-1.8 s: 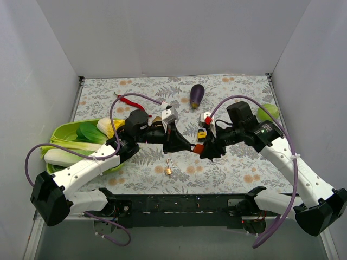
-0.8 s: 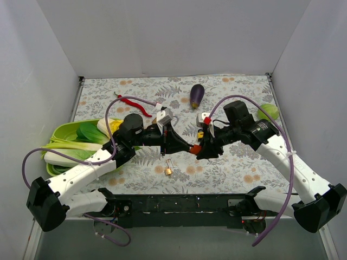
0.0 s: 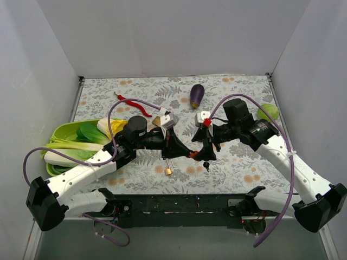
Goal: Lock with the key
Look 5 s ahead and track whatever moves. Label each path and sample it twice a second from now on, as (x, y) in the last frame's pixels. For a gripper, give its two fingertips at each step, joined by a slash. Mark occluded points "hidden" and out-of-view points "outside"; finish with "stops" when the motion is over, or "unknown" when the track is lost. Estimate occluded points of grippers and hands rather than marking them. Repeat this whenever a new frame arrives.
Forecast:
black-headed keys: (206, 165) hidden (204, 159) (205, 159) (206, 159) (207, 160) (207, 162) (208, 165) (207, 168) (205, 166) (201, 159)
robot's left gripper: (190, 151)/(190, 153) (189, 145)/(190, 146) (187, 139)/(190, 147) (183, 143)/(184, 150) (185, 147)/(186, 148) (187, 147)/(187, 149) (189, 150)/(189, 152) (192, 153)/(192, 155) (193, 155)/(193, 157) (193, 153)/(194, 154) (185, 148)/(186, 150)
robot's right gripper: (193, 157)/(191, 141) (194, 161)/(193, 146) (193, 156)/(192, 151) (193, 156)/(193, 151) (193, 156)/(192, 151) (193, 158)/(193, 153) (193, 160)/(193, 155) (195, 164)/(194, 159) (195, 165)/(195, 162) (194, 164)/(194, 161) (192, 155)/(192, 143)

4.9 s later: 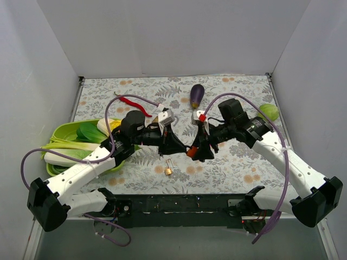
orange padlock: (192, 152) (190, 149) (190, 147) (190, 146) (187, 132) (187, 132) (187, 134) (187, 135) (188, 139) (189, 142) (189, 142)
black-headed keys: (202, 159) (200, 160) (200, 159) (201, 157) (216, 154) (243, 142) (247, 142) (247, 140) (247, 140) (247, 140) hidden
robot's left gripper: (187, 149)/(187, 150) (183, 144)/(183, 145) (184, 143)/(184, 144) (184, 142)/(184, 143) (181, 129)/(181, 130) (180, 129)/(181, 130) (180, 130)/(181, 131) (180, 132)/(181, 132) (182, 139)/(183, 139) (184, 139)/(185, 139) (185, 138)/(186, 138)
robot's right gripper: (192, 158)/(191, 147) (200, 150)/(200, 140) (199, 154)/(199, 146) (199, 151)/(199, 151) (216, 148)/(216, 148) (243, 139)/(243, 139) (245, 137)/(245, 137) (243, 134)/(251, 132) (219, 124)/(227, 115) (193, 144)/(198, 128) (188, 148)/(191, 132)

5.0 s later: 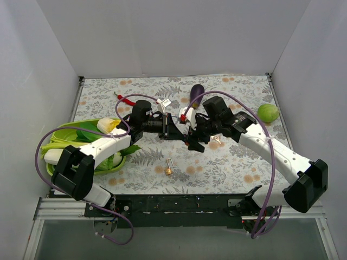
orange padlock: (189, 142) hidden hidden hidden hidden (232, 141) stops
robot's left gripper: (185, 138)/(186, 138) (186, 137)/(186, 136) (178, 139)/(185, 134) (167, 123)/(179, 122) (166, 125)/(179, 123) (165, 125)/(178, 124) (163, 121)/(176, 125) (166, 139)/(161, 159) (175, 165)/(163, 176) (172, 169)/(162, 176) (171, 171)/(165, 175)
robot's right gripper: (188, 148)/(191, 132) (189, 145)/(191, 136) (200, 137)/(204, 130) (221, 141)/(229, 138) (228, 142)/(236, 141) (227, 142)/(235, 142) (223, 140)/(237, 139) (219, 128)/(233, 123) (218, 131)/(230, 129) stops

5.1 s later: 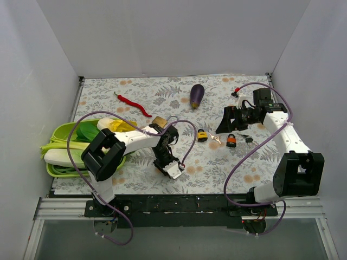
small brass padlock: hidden hidden hidden hidden hidden hidden (196, 133) (196, 135) (194, 139) (195, 142) (193, 143)
robot's left gripper: (171, 171)/(166, 175) (188, 149)/(185, 156) (194, 135)/(194, 142) (196, 134)/(196, 141) (197, 134)/(197, 140) (197, 132)/(197, 139) (183, 117)/(187, 137) (184, 129)/(185, 141) (190, 141)/(190, 142) (190, 144)/(190, 145) (190, 147)/(190, 148)
robot's right gripper: (216, 131)/(227, 129) (214, 133)/(222, 132) (202, 139)/(206, 137) (196, 136)/(199, 136) (196, 136)/(197, 136) (195, 136)/(196, 136) (200, 135)/(200, 135) (202, 137)/(202, 137) (200, 140)/(200, 139) (199, 142)/(199, 142) (195, 144)/(195, 144)

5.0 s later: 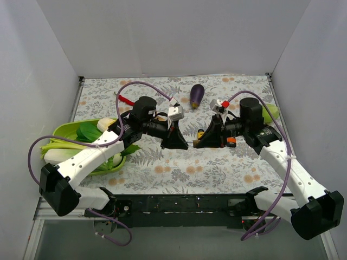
robot's right gripper: (195, 144)/(195, 144) (195, 148)/(194, 144) (203, 150)/(203, 143) (200, 151)/(200, 144) (199, 148)/(199, 148) (225, 142)/(225, 142) (256, 156)/(256, 156) (255, 160)/(255, 160) (254, 163)/(254, 162) (250, 163)/(259, 160) (242, 144)/(251, 131)

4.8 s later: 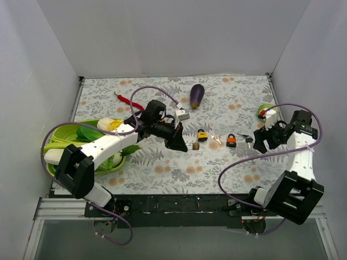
small brass padlock: (192, 146) (197, 153) (198, 154) (198, 154) hidden hidden hidden hidden (232, 152) hidden hidden
robot's left gripper: (188, 150)/(188, 151) (193, 157)/(193, 157) (196, 158)/(196, 158) (196, 158)/(197, 158) (196, 157)/(197, 157) (196, 157)/(197, 157) (194, 156)/(198, 156) (170, 133)/(180, 133) (162, 118)/(175, 121) stops
robot's right gripper: (253, 146)/(265, 138) (219, 154)/(221, 136) (205, 162)/(204, 146) (203, 161)/(202, 148) (203, 158)/(202, 148) (202, 158)/(201, 149) (203, 155)/(202, 149) (225, 149)/(229, 145) (229, 150)/(234, 148) (237, 160)/(241, 158) (237, 165)/(241, 163)

